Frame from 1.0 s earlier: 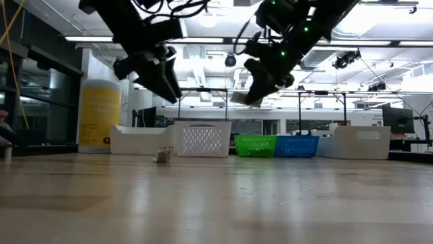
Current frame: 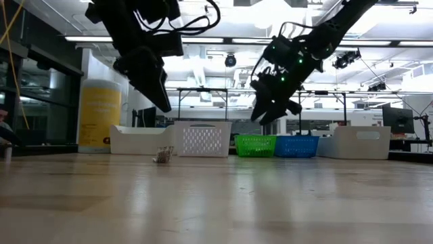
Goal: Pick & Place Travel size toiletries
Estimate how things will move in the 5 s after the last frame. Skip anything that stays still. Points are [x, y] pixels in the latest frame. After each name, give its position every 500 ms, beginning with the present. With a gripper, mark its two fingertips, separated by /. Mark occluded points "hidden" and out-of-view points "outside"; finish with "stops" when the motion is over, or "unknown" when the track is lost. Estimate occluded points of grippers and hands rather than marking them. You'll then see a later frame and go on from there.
printed travel toothpaste box: [163, 155] [163, 155] [163, 155] [163, 155] [163, 155] [169, 142] [192, 115] [215, 90] [226, 78] [230, 84] [235, 87]
robot's left gripper: [168, 111]/[166, 112] [164, 131]/[158, 132] [168, 140]/[163, 146] [165, 146]/[162, 154] [167, 153]/[164, 161] [164, 147]/[164, 148] [189, 116]/[189, 116] [216, 86]/[216, 86] [223, 75]/[223, 75] [214, 74]/[214, 74] [200, 74]/[197, 75]
robot's right gripper: [253, 121]/[261, 124] [250, 120]/[257, 124] [250, 120]/[258, 124] [252, 121]/[259, 125] [251, 122]/[258, 125] [246, 120]/[252, 123] [224, 94]/[222, 94] [225, 90]/[222, 85] [224, 88]/[224, 85] [227, 91]/[227, 91] [231, 96]/[231, 96]

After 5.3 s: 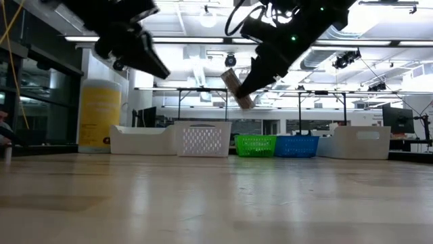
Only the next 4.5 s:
printed travel toothpaste box: [237, 89] [243, 85] [246, 87] [247, 99] hidden hidden hidden hidden hidden hidden
robot's left gripper: [169, 75]/[167, 77] [128, 77]/[126, 78] [113, 74]/[112, 74] [110, 74]/[108, 75] [109, 75]/[106, 74] [109, 79]/[106, 79] [109, 73]/[106, 72] [111, 68]/[109, 68] [113, 75]/[111, 74] [113, 76]/[112, 75]
robot's right gripper: [238, 97]/[238, 97] [243, 81]/[243, 81] [238, 88]/[238, 88] [235, 101]/[235, 101] [252, 116]/[253, 116] [251, 116]/[260, 118] [234, 90]/[240, 99] [287, 55]/[285, 69] [302, 81]/[302, 93] [303, 90]/[303, 100]

